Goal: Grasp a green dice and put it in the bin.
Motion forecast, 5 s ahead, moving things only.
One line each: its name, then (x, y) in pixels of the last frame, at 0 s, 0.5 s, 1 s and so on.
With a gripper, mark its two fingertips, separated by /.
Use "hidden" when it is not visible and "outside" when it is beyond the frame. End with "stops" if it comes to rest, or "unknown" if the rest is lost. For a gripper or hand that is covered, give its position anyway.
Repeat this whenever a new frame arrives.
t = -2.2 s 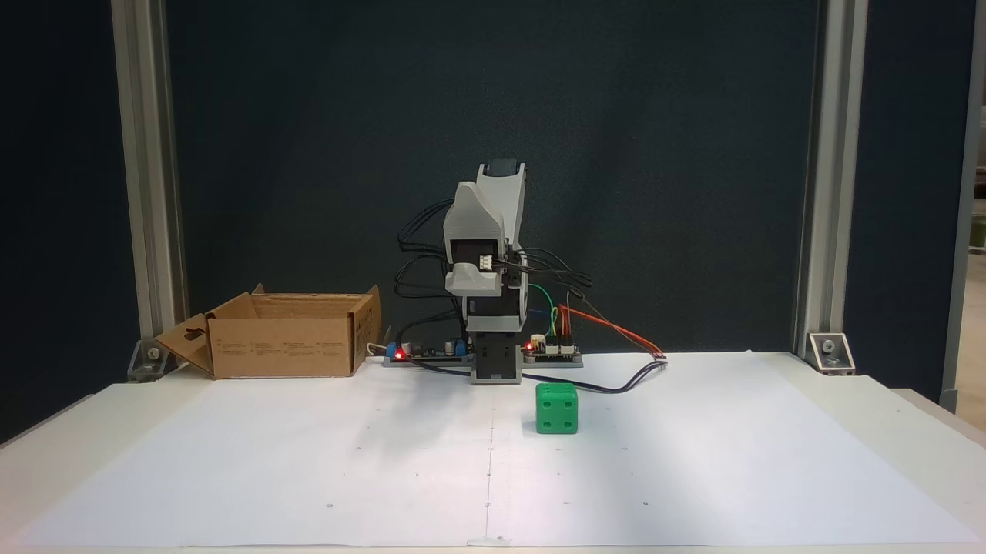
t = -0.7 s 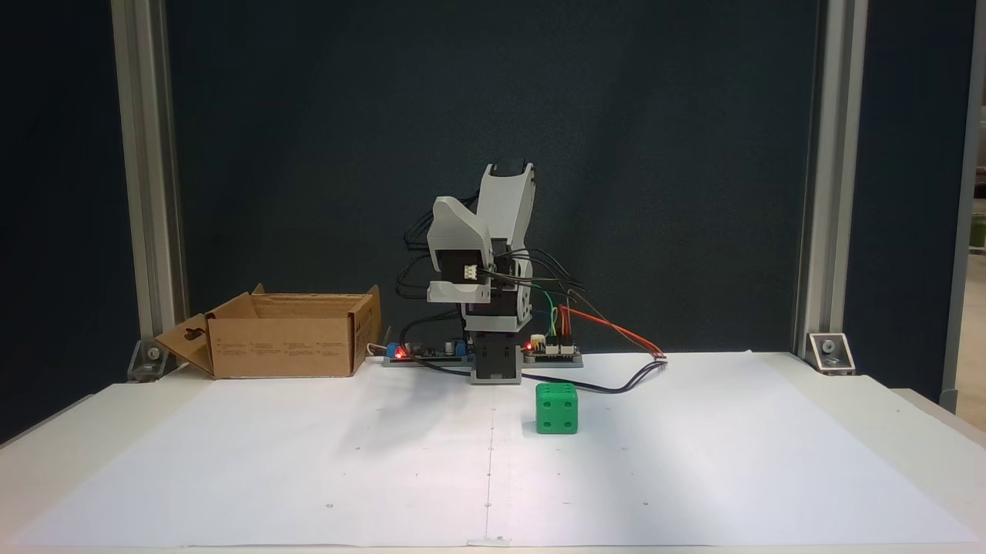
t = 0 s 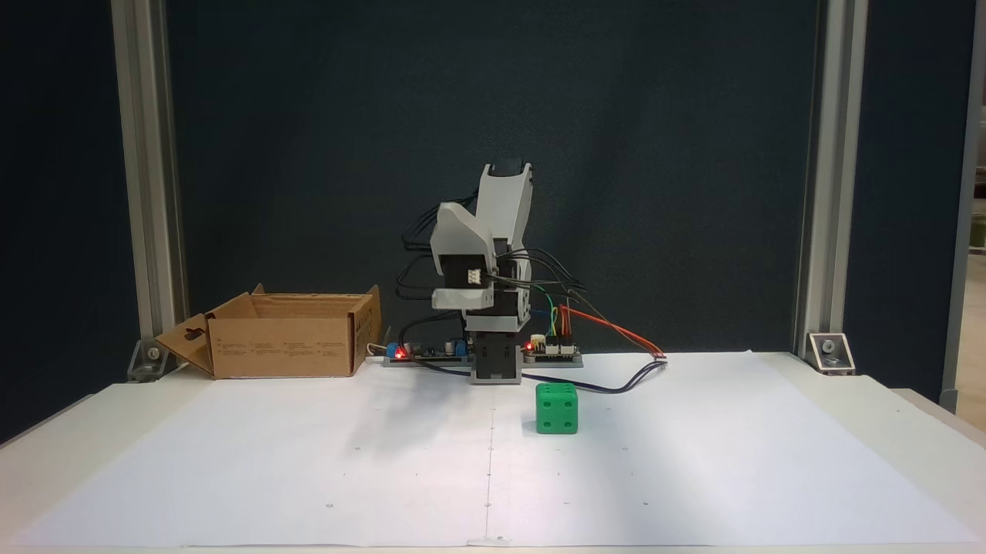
grey robot gripper: (448, 205)/(444, 295) (448, 283)/(461, 366) (477, 278)/(484, 334) (506, 274)/(508, 301) (535, 278)/(532, 286) (551, 294)/(547, 299) (548, 310)/(549, 318) (545, 334)/(550, 340) (546, 354)/(550, 358) (547, 371)/(550, 374) (548, 395)/(552, 393)

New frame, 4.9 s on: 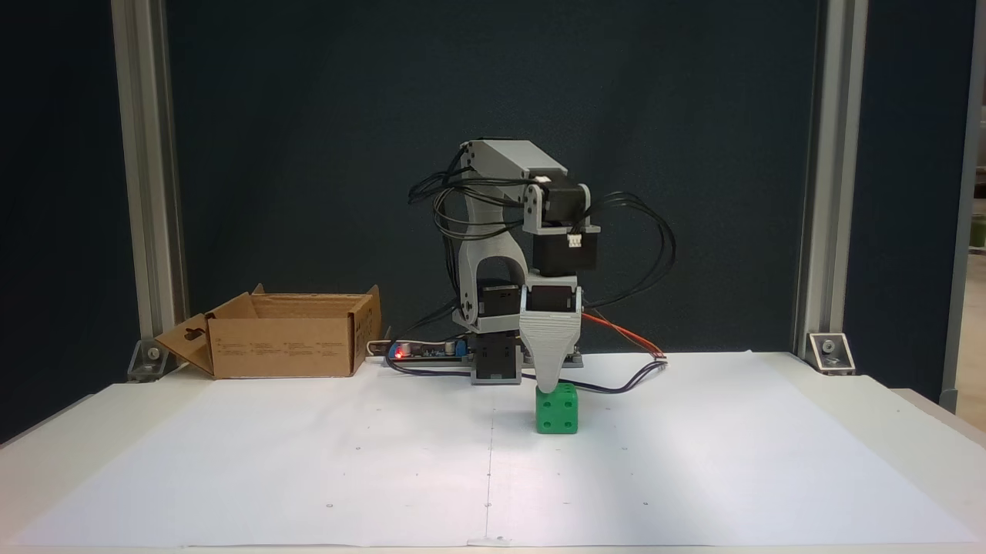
green dice: (556, 409) (556, 409) (556, 409) (556, 409) (556, 409) (556, 408) (547, 379) (499, 310) (365, 271) (303, 289) (307, 323)
grey robot gripper: (547, 392)/(552, 391) (553, 408)/(554, 401) (556, 421)/(554, 412) (555, 429)/(553, 417) (552, 431)/(552, 419) (552, 430)/(552, 418) (543, 399)/(545, 391) (486, 324)/(503, 324) (340, 279)/(380, 289) (274, 294)/(324, 303) (266, 312)/(319, 321)

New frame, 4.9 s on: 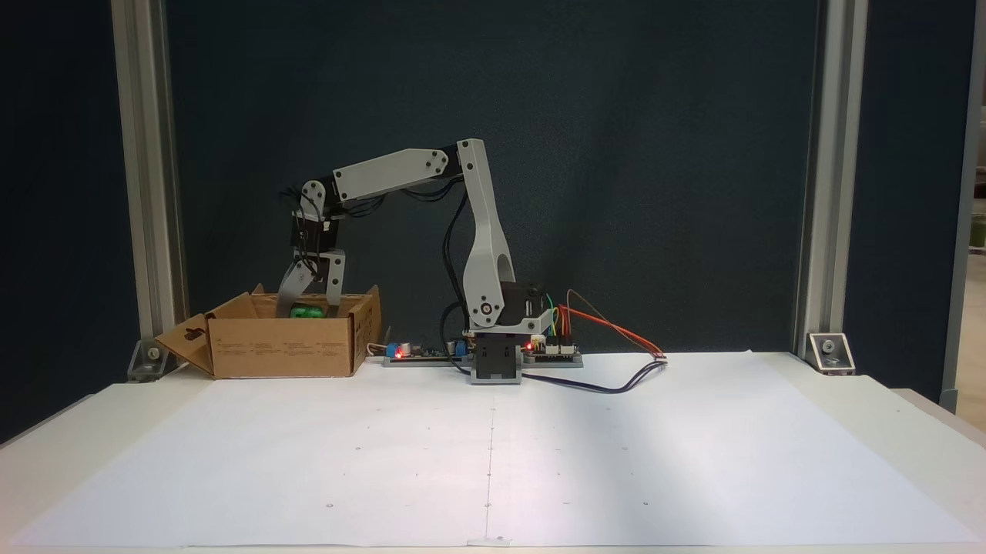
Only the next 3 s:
grey robot gripper: (279, 328)/(331, 329) (213, 248)/(270, 286) (279, 154)/(331, 237) (450, 265)/(469, 341) (486, 277)/(496, 362) (487, 239)/(495, 333) (487, 195)/(495, 297)

